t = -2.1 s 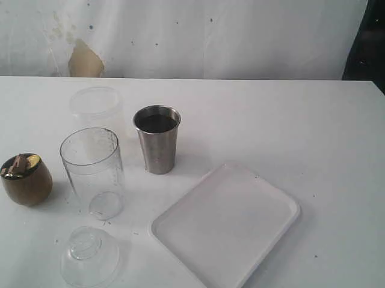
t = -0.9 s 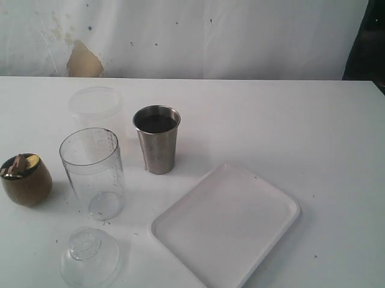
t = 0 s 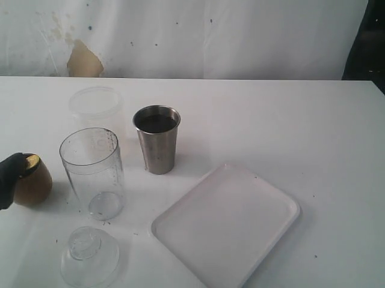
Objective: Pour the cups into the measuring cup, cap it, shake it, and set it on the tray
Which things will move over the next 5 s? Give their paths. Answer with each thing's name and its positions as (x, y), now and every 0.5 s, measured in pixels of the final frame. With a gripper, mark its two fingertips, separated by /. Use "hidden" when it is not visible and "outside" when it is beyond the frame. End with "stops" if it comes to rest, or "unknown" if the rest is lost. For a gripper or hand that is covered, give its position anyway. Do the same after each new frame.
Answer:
brown wooden cup: (26, 180) (26, 180) (26, 179) (11, 172) (3, 136) (0, 110) (11, 90) (23, 88) (35, 100) (43, 103) (45, 98)
brown and gold pieces: (20, 166) (20, 166) (20, 166) (6, 158) (1, 117) (0, 88) (24, 83) (44, 92) (58, 109) (85, 164) (103, 200)
robot's left gripper: outside/(23, 159) outside/(41, 173) (4, 174)/(52, 173) outside/(39, 172) outside/(29, 127) outside/(23, 104) outside/(33, 126) (11, 67)/(43, 113) (27, 77)/(47, 127) (47, 84)/(55, 135) (45, 68)/(43, 122)

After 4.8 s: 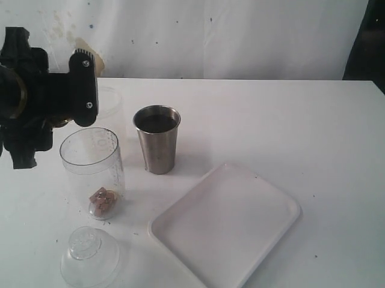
brown wooden cup: (48, 103) (41, 91) (38, 81) (45, 80) (53, 79) (4, 76) (0, 107) (15, 144) (34, 166) (39, 170) (40, 170)
robot's left gripper: (45, 78)/(48, 130) (53, 67)/(41, 119) (68, 60)/(46, 108) (67, 55)/(46, 104) (25, 57)/(65, 100) outside/(29, 75) outside/(16, 94) outside/(37, 135) (31, 161)/(65, 164) (27, 167)/(69, 172) outside/(44, 143)

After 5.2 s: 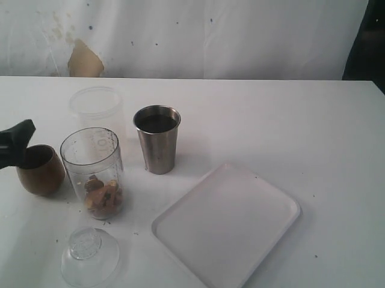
robot's left gripper: outside/(32, 123) outside outside outside outside outside outside outside outside stops
robot's right gripper: outside outside outside outside outside outside outside (245, 104)/(267, 93) (175, 149)/(205, 121) (157, 150)/(186, 127) (138, 148)/(167, 123)

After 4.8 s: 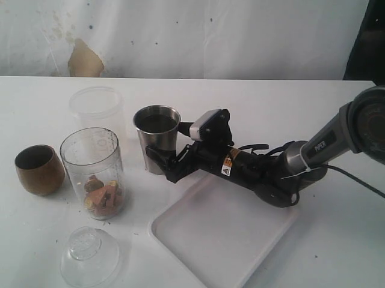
steel cup: (158, 139) (159, 138) (156, 108) (148, 103) (137, 108) (128, 106) (125, 95) (120, 84) (111, 74) (106, 68) (108, 56)
robot's right gripper: (148, 151)/(177, 127) (140, 144)/(164, 125) (135, 116)/(161, 95) (129, 120)/(153, 92) (117, 133)/(135, 97) (118, 130)/(133, 91) (115, 115)/(129, 74) (113, 103)/(125, 61) (105, 92)/(113, 46) (102, 80)/(107, 32) (103, 72)/(111, 25)

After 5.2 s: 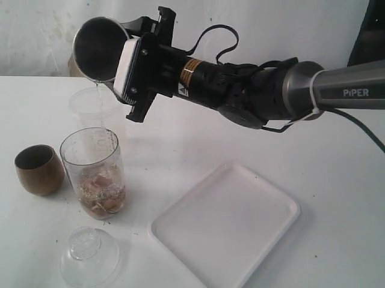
steel cup: (108, 52) (136, 62) (154, 92) (163, 118) (167, 130) (169, 134) (169, 134) (169, 134) hidden hidden hidden
robot's right gripper: (102, 74)/(116, 28) (121, 81)/(148, 51) (133, 96)/(164, 81) (142, 129)/(170, 113) (146, 133)/(175, 119) (152, 147)/(188, 130) (152, 162)/(190, 140) (177, 182)/(211, 161) (76, 248)/(111, 214) (64, 257)/(98, 224) (73, 251)/(96, 229)

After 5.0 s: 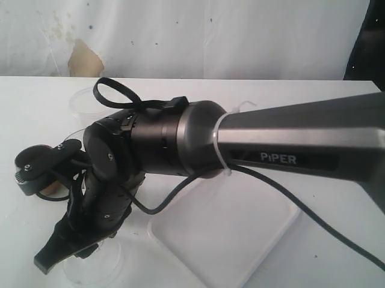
clear domed lid: (92, 257) (55, 187) (86, 130) (89, 120) (84, 122) (79, 124) (82, 131) (86, 139) (87, 141) (85, 139) (88, 142)
robot's right gripper: (73, 251)/(96, 229) (29, 175)/(59, 151) (71, 109)/(96, 92) (64, 115)/(89, 100) (64, 116)/(89, 101) (56, 110)/(83, 96) (66, 120)/(92, 105) (68, 126)/(93, 110) (68, 135)/(92, 119) (63, 134)/(86, 119) (70, 143)/(93, 127)

